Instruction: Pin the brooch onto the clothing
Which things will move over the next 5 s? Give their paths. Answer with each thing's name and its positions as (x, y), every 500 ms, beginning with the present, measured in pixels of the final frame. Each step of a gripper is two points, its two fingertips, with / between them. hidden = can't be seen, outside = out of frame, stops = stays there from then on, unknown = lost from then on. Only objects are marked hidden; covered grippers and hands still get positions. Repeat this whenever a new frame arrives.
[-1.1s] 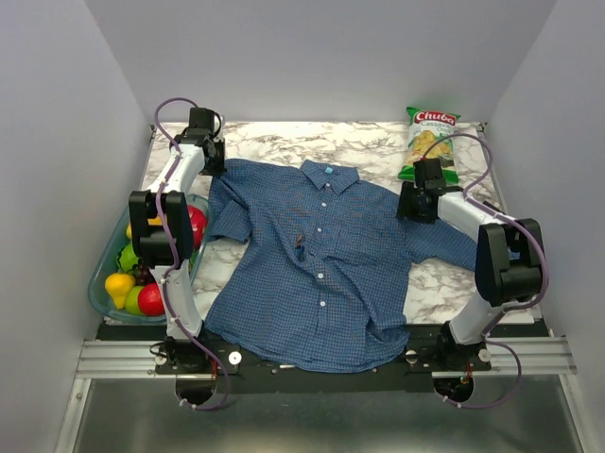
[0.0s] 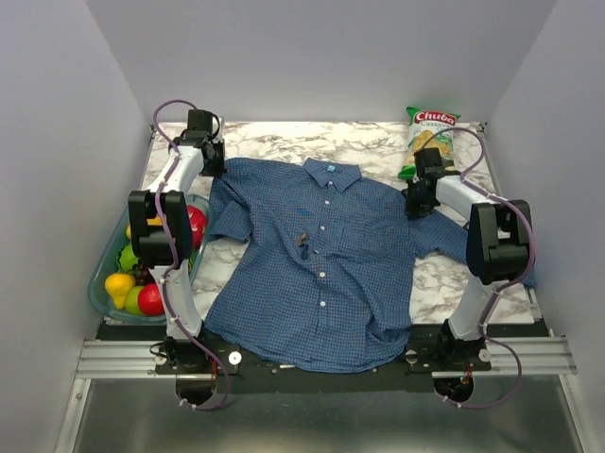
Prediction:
orange brooch: (302, 239) (307, 233) (305, 230) (304, 229) (304, 228) (304, 223) stops
round blue brooch: (304, 251) (311, 247) (308, 244) (308, 243) (308, 242) (305, 237) stops
robot's left gripper: (219, 175)/(219, 175) (216, 170)/(216, 170) (205, 164)/(229, 163) (268, 162)/(291, 166) (267, 180)/(288, 180) (271, 165)/(291, 164) (277, 165)/(300, 167) (271, 218)/(295, 217) (262, 243)/(285, 237) (255, 247)/(278, 240) (224, 193)/(250, 186)
robot's right gripper: (411, 217)/(411, 217) (418, 207)/(418, 207) (410, 200)/(420, 202) (370, 189)/(379, 191) (363, 185)/(373, 190) (366, 166)/(375, 172) (366, 168)/(377, 171) (365, 231)/(376, 234) (367, 233)/(378, 237) (367, 229)/(379, 233) (392, 206)/(405, 209)

